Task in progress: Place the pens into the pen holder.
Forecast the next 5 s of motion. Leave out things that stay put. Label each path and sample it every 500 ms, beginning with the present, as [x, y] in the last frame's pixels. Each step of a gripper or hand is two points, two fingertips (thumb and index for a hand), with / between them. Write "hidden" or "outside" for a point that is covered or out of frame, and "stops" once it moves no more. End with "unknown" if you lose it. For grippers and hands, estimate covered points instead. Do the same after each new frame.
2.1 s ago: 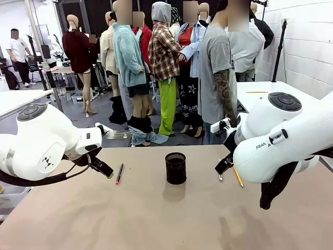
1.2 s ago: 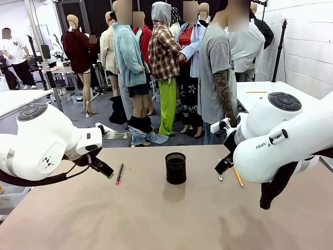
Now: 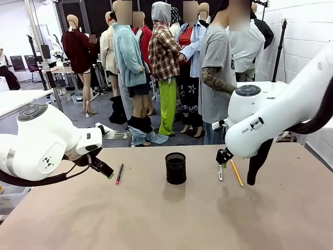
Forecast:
yellow pencil: [236, 172] [236, 172] [236, 172] [236, 172] [236, 172] [232, 160] [226, 140] [187, 126] [174, 115] [170, 126] [167, 136]
robot's right gripper: [241, 159]/[223, 167] [248, 164]/[229, 170] [247, 168]/[227, 171] [243, 171]/[230, 173] [237, 173]/[235, 174] [235, 169]/[233, 169] [223, 138]/[222, 138] [184, 123]/[182, 124] [173, 116]/[173, 116] [169, 127]/[168, 127] [165, 136]/[165, 136]

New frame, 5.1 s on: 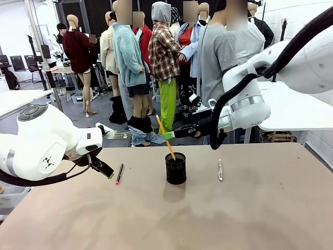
yellow pencil: [166, 138] [169, 144] [171, 147] [170, 136] [170, 140] [171, 146] [171, 152] [171, 158] stops
yellow pencil: hidden hidden hidden hidden [186, 85] [184, 84] [173, 85] [160, 87] [155, 86] [158, 87] [165, 90]
black and blue pen: hidden hidden hidden hidden hidden [182, 87] hidden hidden hidden hidden [164, 93]
hand on the left: outside outside outside [215, 76]/[215, 81] [196, 77]/[194, 82] [189, 77]/[186, 81] [178, 79]/[176, 83] [164, 81]/[163, 86] [160, 82]/[158, 86] [162, 78]/[160, 83] [170, 79]/[167, 84]
hand on the right: outside outside outside [209, 81]/[203, 86] [191, 82]/[186, 87] outside outside [164, 90]/[158, 97] [159, 91]/[153, 98] [163, 93]/[158, 99] [172, 100]/[168, 107]
robot's right gripper: [165, 138]/[164, 138] [165, 145]/[165, 146] [169, 148]/[169, 149] [167, 136]/[167, 136] [169, 140]/[169, 140] [169, 146]/[169, 146] [169, 147]/[168, 148] [171, 145]/[170, 147] [190, 121]/[187, 123] [212, 124]/[206, 126] [229, 137]/[218, 140]

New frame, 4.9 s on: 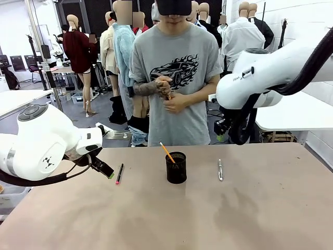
silver pen: [220, 170] [220, 170] [220, 170] [220, 170] [220, 170] [220, 170] [221, 170] [221, 168] [211, 157] [199, 140] [184, 130]
yellow pencil: [166, 90] [163, 90] [159, 100] [172, 134] [175, 153] [171, 161] stops
black and blue pen: [164, 92] [161, 94] [158, 106] [171, 139] [176, 157] [175, 164] stops
hand on the left: [171, 80]/[168, 84] [168, 78]/[164, 82] [162, 87]/[158, 91] [179, 128]/[173, 130] [174, 136]/[167, 139] [148, 122]/[143, 130] [144, 148]/[139, 152] [140, 148]/[136, 153] [139, 147]/[135, 153] [140, 147]/[136, 153] [144, 147]/[139, 153]
hand on the right: [169, 94]/[163, 102] [183, 124]/[185, 131] outside outside outside outside [203, 145]/[207, 152] [199, 146]/[202, 152] [197, 146]/[200, 152] [197, 146]/[201, 152] [201, 146]/[204, 152]
robot's right gripper: [229, 136]/[219, 140] [225, 148]/[214, 150] [229, 163]/[217, 165] [230, 170]/[217, 172] [229, 169]/[217, 170] [228, 171]/[215, 172] [227, 172]/[218, 173] [224, 173]/[221, 173] [213, 160]/[211, 160] [198, 143]/[196, 142] [183, 133]/[182, 132]

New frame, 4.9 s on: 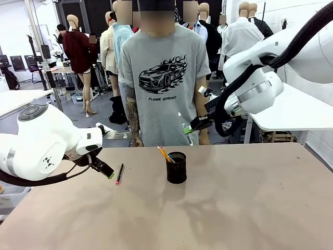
silver pen: [186, 129] [176, 135] [173, 142] [172, 147] [170, 151] [174, 161] stops
hand on the left: [143, 147]/[138, 153] [149, 147]/[145, 153] stops
robot's right gripper: [185, 132]/[184, 132] [175, 140]/[174, 140] [172, 145]/[171, 145] [171, 151]/[171, 151] [170, 153]/[169, 153] [175, 149]/[171, 151] [191, 132]/[186, 136] [227, 127]/[217, 131] [270, 139]/[249, 145] [276, 138]/[254, 141] [273, 136]/[251, 139]

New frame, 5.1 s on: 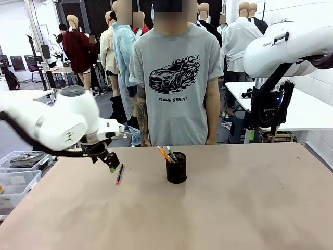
black pen with red end: [120, 174] [120, 174] [120, 174] [120, 174] [120, 174] [120, 174] [120, 171] [122, 165] [128, 148] [137, 125] [143, 120]
robot's left gripper: [113, 171]/[97, 162] [125, 175]/[107, 167] [125, 179]/[108, 171] [128, 177]/[110, 172] [128, 176]/[110, 172] [126, 177]/[114, 174] [123, 176]/[120, 176] [122, 175]/[120, 174] [128, 153]/[126, 153] [141, 114]/[140, 114] [139, 115]/[139, 115]

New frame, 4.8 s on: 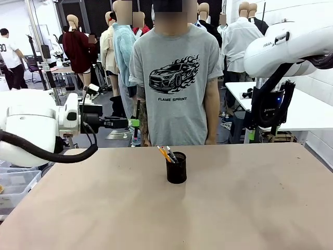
black pen with red end: [137, 120] [152, 121] [168, 122] [183, 123] [183, 130] [183, 137] [184, 141] [184, 142] [184, 143] [184, 143] [184, 146]
robot's left gripper: [139, 120]/[139, 120] [143, 114]/[143, 114] [170, 122]/[169, 122] [185, 127]/[184, 127] [186, 136]/[185, 136] [185, 142]/[184, 141] [186, 144]/[185, 144] [186, 145]/[185, 145] [186, 146]/[185, 145] [186, 147]/[185, 146] [186, 150]/[186, 149]

